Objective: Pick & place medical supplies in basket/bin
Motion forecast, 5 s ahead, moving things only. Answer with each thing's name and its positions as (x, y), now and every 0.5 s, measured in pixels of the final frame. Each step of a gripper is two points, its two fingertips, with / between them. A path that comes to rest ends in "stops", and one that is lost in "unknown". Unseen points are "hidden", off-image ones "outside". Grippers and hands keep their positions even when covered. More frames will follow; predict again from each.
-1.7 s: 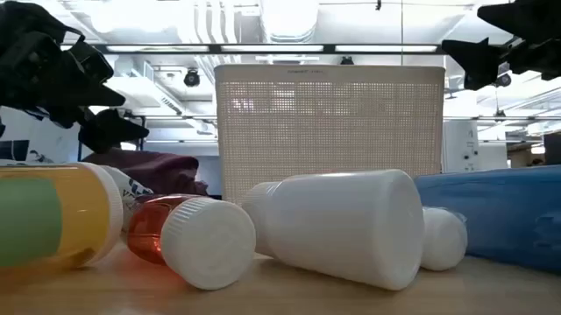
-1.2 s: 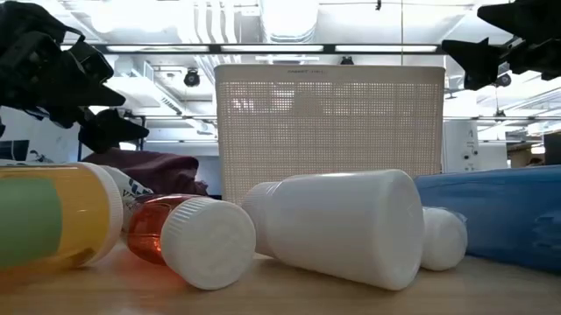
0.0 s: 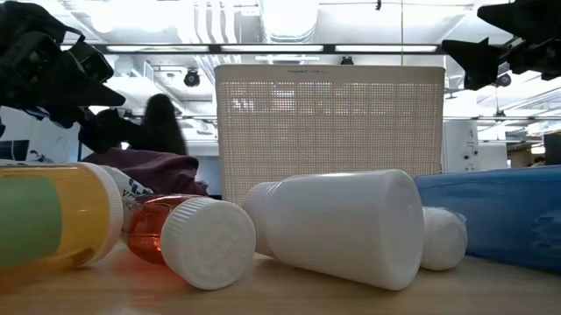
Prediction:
robot's left gripper: (145, 144)/(125, 119) (145, 145)/(125, 119) (152, 141)/(140, 119) (154, 122)/(158, 73) (157, 117)/(161, 69) (166, 116)/(170, 70) (174, 121)/(183, 75) (161, 127)/(166, 73) (150, 125)/(153, 66) (149, 133)/(153, 75) (154, 133)/(159, 78)
robot's right gripper: (474, 15)/(441, 45) (469, 6)/(439, 42) outside/(440, 42) outside/(445, 17) (441, 4)/(425, 49) outside/(427, 47) (475, 68)/(493, 114) (466, 113)/(448, 134) (440, 114)/(403, 123) (431, 139)/(381, 133) (393, 196)/(352, 180)

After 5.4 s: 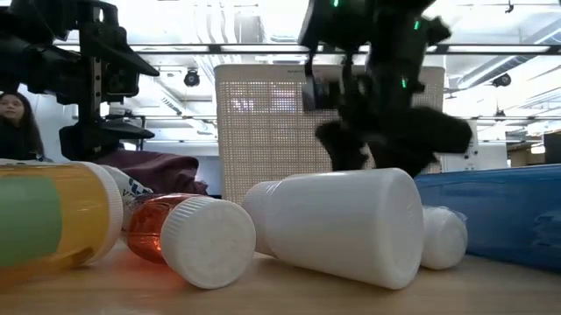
small red packet: hidden hidden (342, 21) (332, 65) hidden hidden hidden hidden hidden hidden hidden
robot's left gripper: (154, 133)/(159, 78) (154, 133)/(158, 78) (154, 133)/(156, 77) (159, 133)/(168, 80) (176, 108)/(183, 55) (172, 117)/(179, 66) (134, 111)/(129, 54) (86, 113)/(72, 57) (105, 114)/(94, 66) (131, 86)/(119, 24) (129, 81)/(119, 18)
robot's right gripper: (371, 222)/(340, 208) (366, 200)/(357, 197) (325, 8)/(330, 12) (308, 93)/(312, 96) (295, 110)/(303, 115) (305, 71)/(317, 77) (355, 42)/(371, 55) (441, 35)/(444, 74) outside outside outside

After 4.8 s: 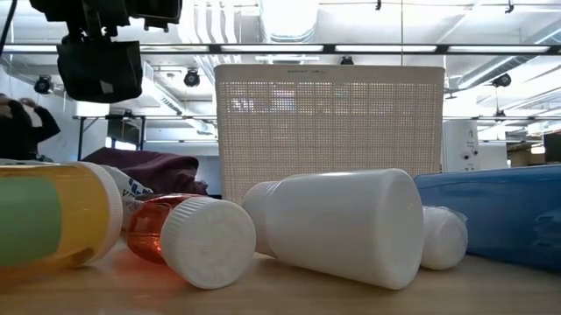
pink bandage roll: hidden hidden hidden (337, 65) (341, 55) (335, 49) (313, 50) (296, 56) (288, 61) (288, 55) (288, 50)
robot's left gripper: (130, 81)/(120, 18) (118, 85)/(107, 27) (138, 48)/(137, 9) (70, 78)/(65, 38) (35, 88)/(25, 45) (29, 90)/(25, 48) (32, 83)/(28, 39) outside (260, 14)/outside (284, 45)/(292, 30) (279, 52)/(287, 39)
robot's right gripper: outside outside outside (332, 74)/(345, 83) (339, 70)/(364, 74) (333, 65)/(358, 78) (329, 73)/(351, 85) (296, 73)/(317, 87) (287, 57)/(309, 75) (283, 52)/(305, 70) (286, 50)/(308, 68)

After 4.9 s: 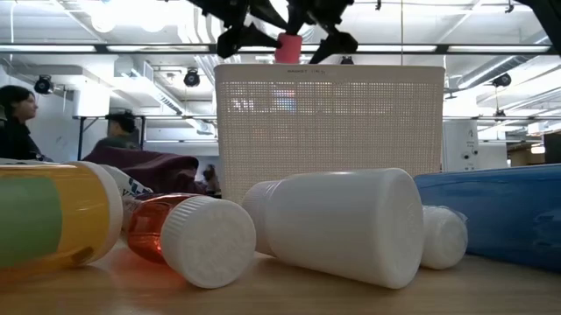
white gauze pack with printed wrapper: (70, 198) (70, 198) (70, 198) (70, 198) (70, 198) (77, 198) (86, 197) (95, 189) (95, 188) (81, 180) (72, 171)
red bottle with white cap: (189, 240) (189, 240) (189, 240) (189, 240) (189, 240) (189, 240) (193, 239) (206, 238) stops
amber pill bottle with green label: (51, 218) (51, 218) (51, 218) (51, 218) (51, 218) (51, 218) (53, 219) (64, 225) (64, 225) (72, 228) (77, 229)
robot's left gripper: (280, 45)/(288, 31) (272, 44)/(280, 30) (128, 2)/outside (12, 60)/outside outside outside outside outside outside outside outside
robot's right gripper: (281, 46)/(303, 66) (297, 42)/(318, 59) outside/(336, 9) outside/(462, 7) outside/(410, 41) outside/(340, 51) (335, 51)/(335, 51) (266, 72)/(288, 118) (152, 93)/(202, 168) (81, 111)/(145, 192) (145, 121)/(205, 186)

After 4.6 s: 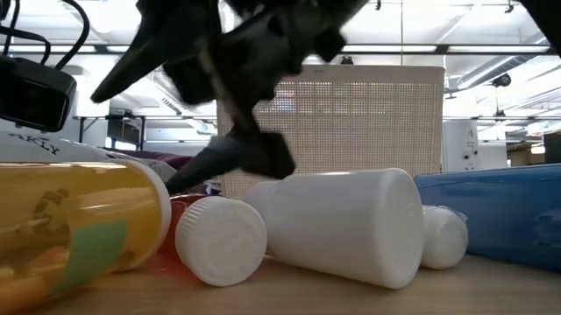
white gauze pack with printed wrapper: (77, 178) (71, 170) (65, 162) (60, 154) (76, 108) (93, 61) (103, 33) hidden hidden hidden hidden
robot's left gripper: outside outside outside outside outside outside (30, 78)/(30, 77) (74, 62)/(75, 44) (85, 50)/(69, 14) (157, 96)/(116, 77) (216, 149)/(136, 148)
robot's right gripper: (103, 99)/(166, 181) (129, 127)/(191, 196) (88, 74)/(141, 150) (63, 102)/(121, 176) (12, 130)/(88, 199) (51, 106)/(83, 140) outside (291, 55)/(310, 67) (326, 13)/(337, 32) outside/(411, 10) outside/(473, 21)

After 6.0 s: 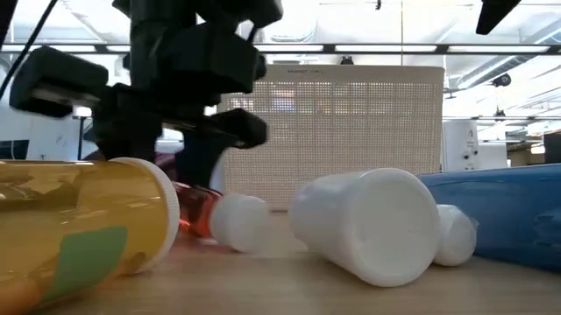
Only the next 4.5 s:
red bottle with white cap: (213, 216) (231, 48) (264, 51) hidden hidden hidden hidden hidden hidden hidden
amber pill bottle with green label: (79, 229) (79, 229) (79, 229) (79, 229) (79, 229) (79, 229) (79, 229) (79, 229) (63, 222) (117, 129)
robot's left gripper: (191, 223)/(155, 226) (237, 16)/(237, 11) (278, 50)/(287, 48) (213, 41)/(217, 15) (98, 98)/(132, 35) (122, 145)/(169, 102) (19, 146)/(95, 44) (5, 204)/(129, 141) outside/(70, 272) (113, 182)/(149, 177)
robot's right gripper: (488, 5)/(482, 34) (437, 1)/(451, 25) (419, 0)/(447, 27) (421, 4)/(445, 29) (423, 37)/(447, 51) (449, 52)/(466, 61) (461, 57)/(474, 61) (481, 73)/(485, 71) (493, 72)/(501, 75) (492, 79)/(500, 80)

